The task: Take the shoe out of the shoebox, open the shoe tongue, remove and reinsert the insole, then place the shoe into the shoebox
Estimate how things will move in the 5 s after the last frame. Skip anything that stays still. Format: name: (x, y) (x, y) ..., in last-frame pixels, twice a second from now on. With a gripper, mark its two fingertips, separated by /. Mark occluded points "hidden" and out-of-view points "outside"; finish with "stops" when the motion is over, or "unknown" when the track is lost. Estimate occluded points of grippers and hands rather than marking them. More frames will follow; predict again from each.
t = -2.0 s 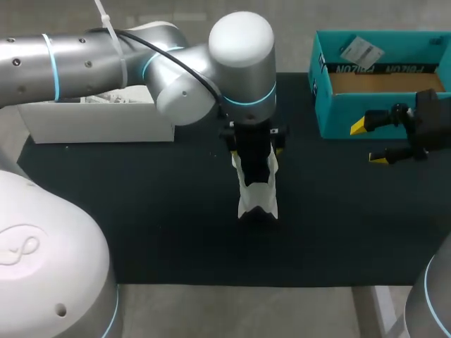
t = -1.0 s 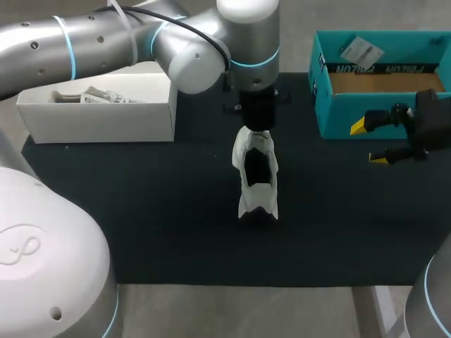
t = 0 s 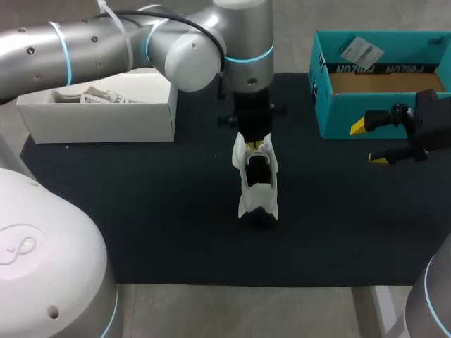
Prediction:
robot's left gripper: (255, 147)/(255, 147) (257, 158)/(257, 158) (255, 157)/(255, 157) (249, 154)/(249, 154) (259, 152)/(259, 152) (257, 149)/(257, 149) (251, 171)/(251, 171) (258, 181)/(256, 193) (260, 181)/(258, 209) (263, 189)/(260, 217) (261, 199)/(260, 224)

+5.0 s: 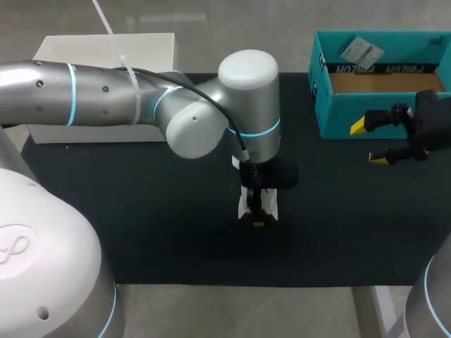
white sneaker with black logo: (255, 176) (254, 169) (256, 156) (254, 128) (252, 96) (251, 84) (247, 80) (231, 69) (197, 55) (163, 40) (136, 31)
robot's left gripper: (261, 199)/(260, 224) (259, 211)/(259, 216) (262, 197)/(261, 201) (257, 171)/(256, 175) (261, 127)/(260, 131) (256, 123)/(256, 127) (256, 123)/(256, 127) (224, 108)/(223, 112) (183, 86)/(182, 90) (152, 62)/(151, 65) (126, 54)/(125, 56)

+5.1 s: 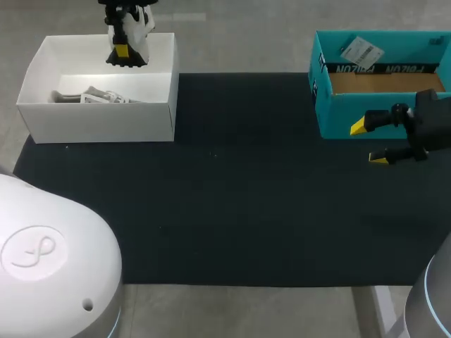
white sneaker with black logo: (131, 30) (131, 30) (99, 27) (80, 20) (72, 16) (70, 14) (73, 14) (76, 15) (80, 18) (84, 22) (85, 29)
robot's left gripper: (126, 53)/(125, 56) (125, 54)/(124, 56) (87, 54)/(85, 56) (63, 46)/(61, 49) (59, 39)/(57, 42) (58, 37)/(56, 40) (58, 37)/(56, 39) (47, 37)/(43, 39) (45, 40)/(39, 42) (37, 40)/(32, 40) (38, 36)/(33, 37)

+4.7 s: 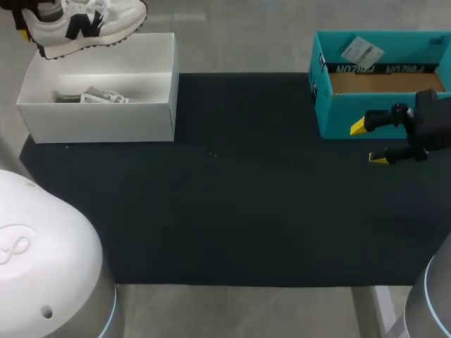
white sneaker with black logo: (85, 24) (85, 33) (87, 44) (101, 51) (101, 63) (108, 76) (111, 82) (114, 83) stops
robot's left gripper: (37, 39)/(31, 39) (35, 39)/(30, 38) (36, 42)/(31, 41) (52, 54)/(47, 54) (54, 66)/(49, 65) (63, 79)/(58, 78) (67, 86)/(62, 86) (75, 85)/(59, 83) (81, 74)/(52, 71) (74, 54)/(44, 54) (64, 42)/(33, 41)

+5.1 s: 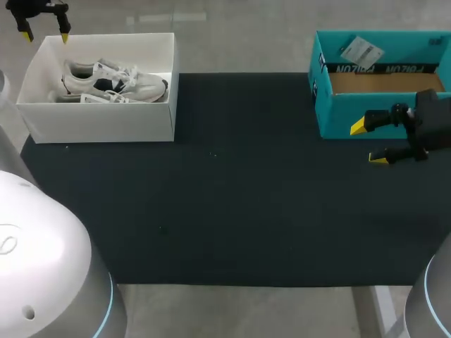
white sneaker with black logo: (102, 108) (102, 108) (102, 108) (102, 108) (102, 108) (102, 108) (102, 108) (102, 108) (103, 108) (101, 100) (97, 84)
robot's left gripper: (64, 42)/(33, 41) (64, 45)/(34, 45) (58, 63)/(27, 60) (61, 85)/(29, 82) (66, 86)/(34, 84) (66, 94)/(40, 93) (60, 97)/(45, 96) (61, 103)/(47, 102) (62, 112)/(49, 110) (58, 112)/(55, 112) (49, 100)/(45, 100)

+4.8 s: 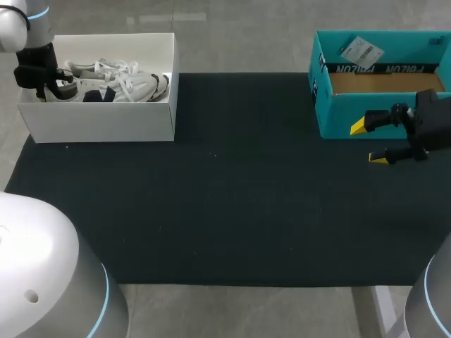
white sneaker with black logo: (100, 93) (91, 69) (83, 46) (78, 36) (82, 35) (89, 36) (106, 42) (128, 51) (154, 64) (159, 66) (183, 71)
robot's left gripper: (53, 107)/(50, 106) (44, 82)/(40, 81) (30, 54)/(27, 53) (23, 46)/(20, 46) (23, 46)/(20, 46) (32, 44)/(28, 43) (47, 49)/(42, 48) (69, 64)/(64, 63) (94, 73)/(90, 72) (95, 75)/(91, 74) (117, 79)/(112, 78)

